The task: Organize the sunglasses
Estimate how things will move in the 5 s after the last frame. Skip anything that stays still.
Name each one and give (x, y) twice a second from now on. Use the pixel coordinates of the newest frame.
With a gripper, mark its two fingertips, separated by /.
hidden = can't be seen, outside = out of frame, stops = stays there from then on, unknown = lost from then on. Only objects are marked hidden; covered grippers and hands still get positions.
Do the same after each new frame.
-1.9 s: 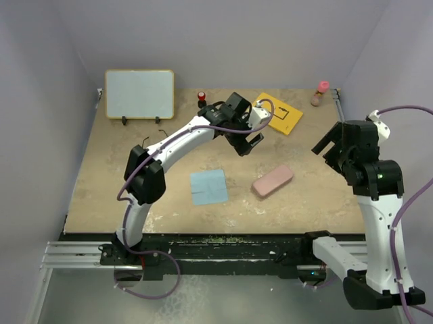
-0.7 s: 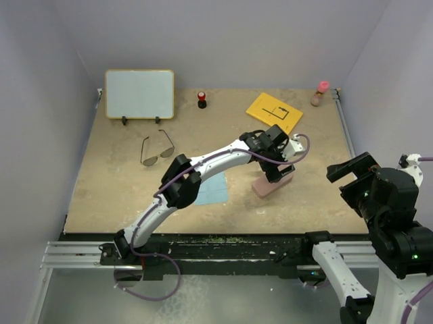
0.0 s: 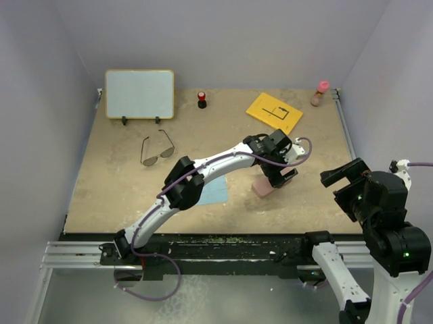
pink glasses case: (272, 181) (272, 180) (271, 178) (258, 154) (244, 121) (234, 107) (232, 105) (232, 105) (230, 104) (227, 103) (224, 101)
robot's left gripper: (271, 169)/(281, 187) (267, 170)/(278, 188) (270, 175)/(278, 188) (260, 162)/(269, 167) (240, 114)/(242, 110) (236, 109)/(233, 102) (235, 109)/(233, 103) (236, 108)/(232, 103) (235, 108)/(232, 103) (232, 104)/(228, 99) (226, 104)/(221, 97)
robot's right gripper: (323, 172)/(341, 194) (323, 172)/(341, 195) (323, 174)/(340, 196) (315, 167)/(334, 186) (281, 119)/(295, 130) (252, 87)/(261, 91) (236, 90)/(244, 92) (235, 98)/(242, 100) (231, 93)/(235, 95) (231, 93)/(231, 94) (229, 95)/(226, 95)

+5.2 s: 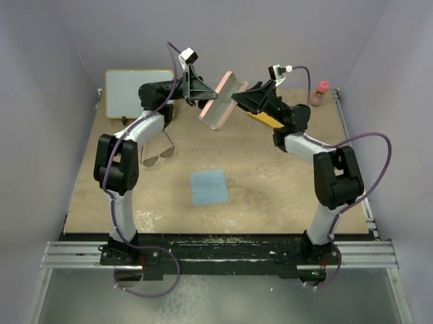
pink glasses case: (223, 101) (222, 98) (220, 102) (238, 120) (285, 190) (294, 205) (294, 205) (294, 205) (294, 205) (294, 207) (292, 210)
robot's left gripper: (223, 101)/(217, 94) (221, 97)/(215, 89) (219, 99)/(213, 90) (211, 88)/(203, 79) (209, 81)/(209, 81) (222, 89)/(223, 90) (236, 143)/(239, 158) (224, 147)/(228, 163) (218, 154)/(223, 170) (218, 156)/(222, 171) (220, 158)/(223, 173)
robot's right gripper: (230, 98)/(226, 97) (230, 97)/(224, 96) (229, 102)/(224, 103) (220, 117)/(220, 117) (230, 115)/(230, 115) (287, 104)/(293, 109) (291, 181)/(306, 190) (292, 168)/(309, 174) (289, 172)/(305, 178) (286, 177)/(301, 183) (284, 185)/(294, 189)

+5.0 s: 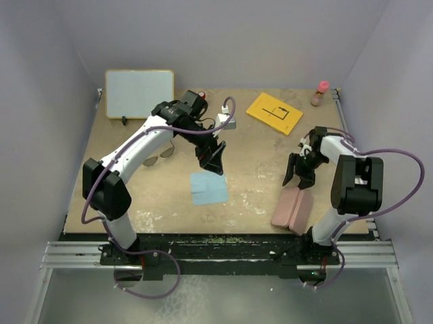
pink glasses case: (292, 210) (289, 211) (286, 213) (285, 214) (285, 216) (283, 220) (282, 223) stops
robot's left gripper: (220, 157)/(223, 172) (219, 159)/(222, 174) (219, 160)/(221, 175) (218, 162)/(219, 177) (217, 162)/(219, 177) (217, 163)/(219, 178) (218, 163)/(219, 178) (223, 161)/(223, 176) (241, 169)/(239, 185) (260, 181)/(258, 195) (275, 190)/(270, 200)
robot's right gripper: (283, 185)/(295, 190) (280, 184)/(289, 188) (269, 189)/(279, 192) (271, 193)/(276, 194) (266, 192)/(277, 195) (261, 199)/(272, 201) (269, 205)/(269, 205) (265, 172)/(265, 172) (285, 146)/(295, 152) (302, 120)/(314, 130) (304, 129)/(315, 140)

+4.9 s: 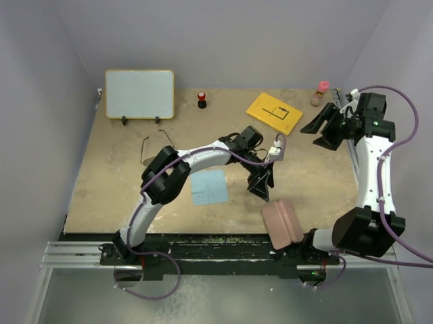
pink glasses case: (282, 223) (282, 223) (283, 223) (278, 216) (244, 150) hidden (212, 132) (222, 136) (225, 138) (225, 140) (222, 144)
robot's left gripper: (274, 187)/(269, 199) (275, 198)/(271, 207) (276, 213)/(271, 220) (276, 210)/(275, 211) (240, 136)/(241, 138) (222, 138)/(222, 141) (220, 142)/(221, 144) (241, 149)/(251, 163) (232, 130)/(243, 141) (220, 128)/(230, 136) (219, 146)/(224, 151)
robot's right gripper: (302, 130)/(313, 140) (303, 130)/(313, 140) (302, 129)/(312, 138) (303, 129)/(313, 138) (306, 122)/(316, 132) (314, 125)/(327, 135) (311, 139)/(323, 148) (312, 139)/(325, 148) (310, 145)/(322, 154) (308, 148)/(320, 157) (308, 148)/(320, 157)

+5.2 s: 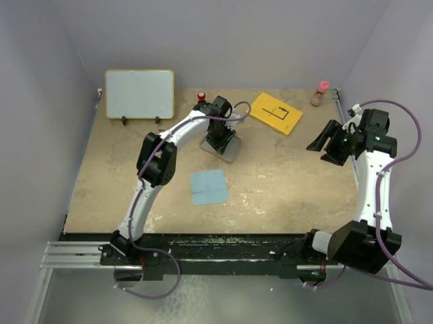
pink glasses case: (221, 146) (225, 140) (225, 134) stops
robot's left gripper: (219, 151)/(223, 154) (221, 145)/(226, 148) (223, 140)/(238, 147) (218, 122)/(234, 133) (155, 147)/(174, 155) (148, 160)/(168, 169) (149, 160)/(169, 169) (152, 158)/(172, 167) (153, 159)/(172, 167) (155, 159)/(174, 167) (165, 167)/(181, 175)
robot's right gripper: (308, 147)/(321, 156) (308, 148)/(321, 157) (309, 141)/(322, 150) (297, 156)/(309, 162) (232, 184)/(244, 184) (222, 192)/(233, 189) (220, 200)/(230, 195) (221, 203)/(230, 200) (221, 203)/(227, 201) (224, 201)/(224, 201) (225, 197)/(225, 197)

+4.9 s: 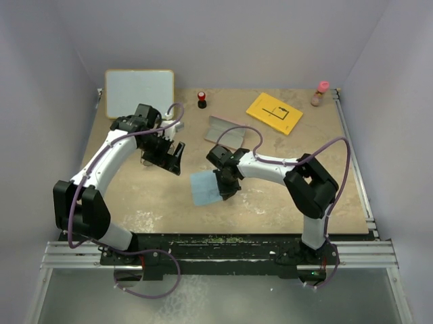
light blue cleaning cloth: (208, 187) (207, 187) (208, 187) (209, 187) (209, 187) (209, 188) (210, 188) (211, 188) (211, 186) (210, 177) (211, 176)
robot's left gripper: (163, 165)/(180, 173) (173, 179)/(189, 187) (175, 188)/(193, 193) (181, 193)/(199, 196) (181, 198)/(200, 202) (187, 198)/(206, 200) (191, 204)/(203, 205) (198, 205)/(202, 205) (200, 201)/(200, 201) (203, 177)/(203, 177) (205, 174)/(205, 174)
robot's right gripper: (225, 198)/(225, 198) (222, 195)/(222, 195) (223, 198)/(223, 198) (224, 200)/(224, 200) (223, 200)/(223, 200) (223, 201)/(223, 201) (224, 202)/(224, 202) (223, 202)/(223, 202) (221, 199)/(221, 199) (216, 186)/(216, 186) (218, 182)/(218, 182)

